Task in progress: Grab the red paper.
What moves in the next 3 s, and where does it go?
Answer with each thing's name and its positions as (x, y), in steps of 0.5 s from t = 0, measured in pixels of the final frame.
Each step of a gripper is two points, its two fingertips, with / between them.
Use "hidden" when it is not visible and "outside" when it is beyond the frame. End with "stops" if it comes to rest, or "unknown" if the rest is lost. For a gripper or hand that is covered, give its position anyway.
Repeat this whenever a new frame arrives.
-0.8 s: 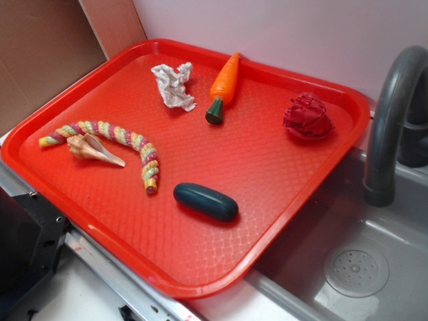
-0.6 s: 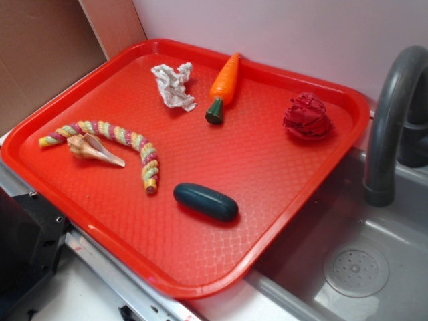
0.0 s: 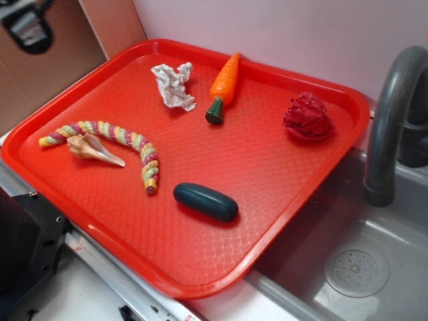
crumpled red paper: (308, 117) (308, 117) (308, 117) (308, 117) (309, 119) (291, 113) (232, 70)
robot's right gripper: outside/(51, 21) (163, 1)/(175, 45) (255, 35)/(263, 80) (300, 63)/(305, 106) (308, 86)/(311, 120) (304, 94)/(308, 113) (231, 53)/(239, 65)

